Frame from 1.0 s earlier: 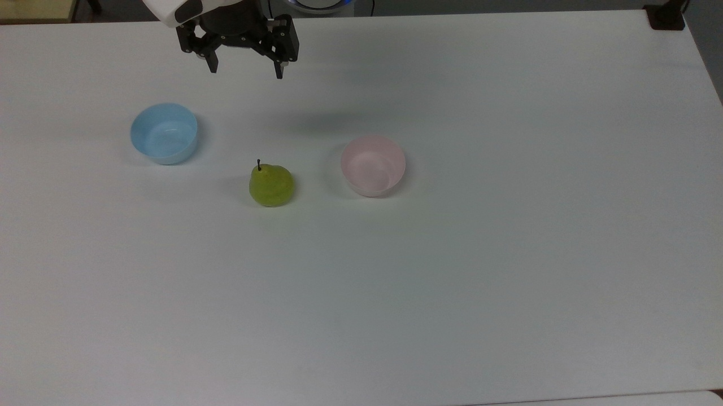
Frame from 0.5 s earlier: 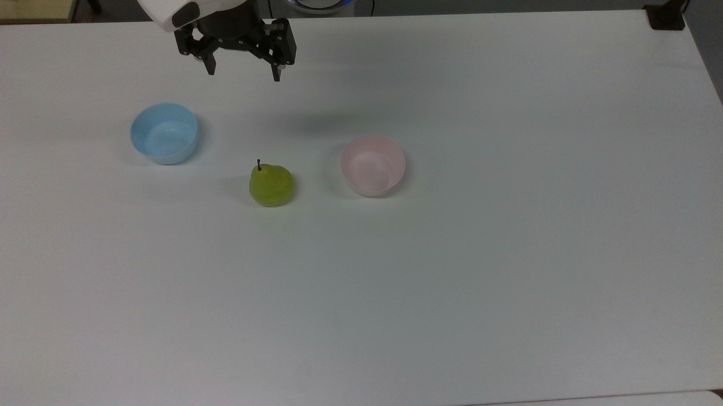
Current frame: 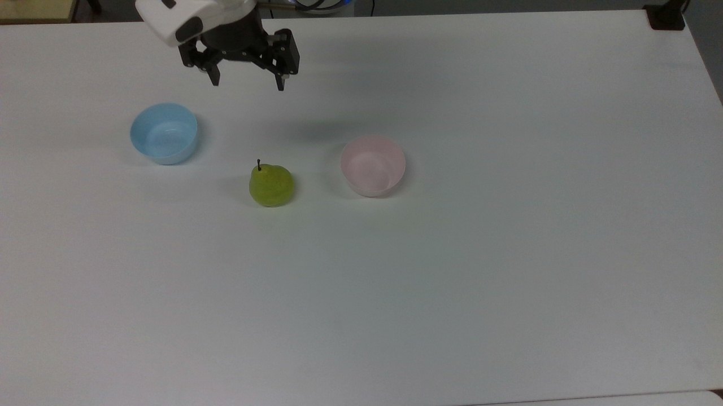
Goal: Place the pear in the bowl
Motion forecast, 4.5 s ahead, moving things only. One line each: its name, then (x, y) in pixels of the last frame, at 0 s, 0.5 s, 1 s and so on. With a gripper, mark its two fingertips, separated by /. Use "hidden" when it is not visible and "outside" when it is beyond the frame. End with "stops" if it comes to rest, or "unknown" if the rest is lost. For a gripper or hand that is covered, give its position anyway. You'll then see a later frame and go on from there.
green pear: (271, 185) (271, 185) (271, 185) (271, 185) (267, 169) (310, 150) (370, 150) (378, 165) (375, 170) (374, 170)
black robot gripper: (216, 85)/(281, 90) (222, 139)/(284, 140) (234, 163)/(291, 164) (244, 181)/(292, 181) (243, 171)/(290, 169) (285, 153)/(335, 149) (346, 153)/(394, 148) (356, 170)/(401, 164) (350, 164)/(403, 158) (260, 116)/(323, 119)

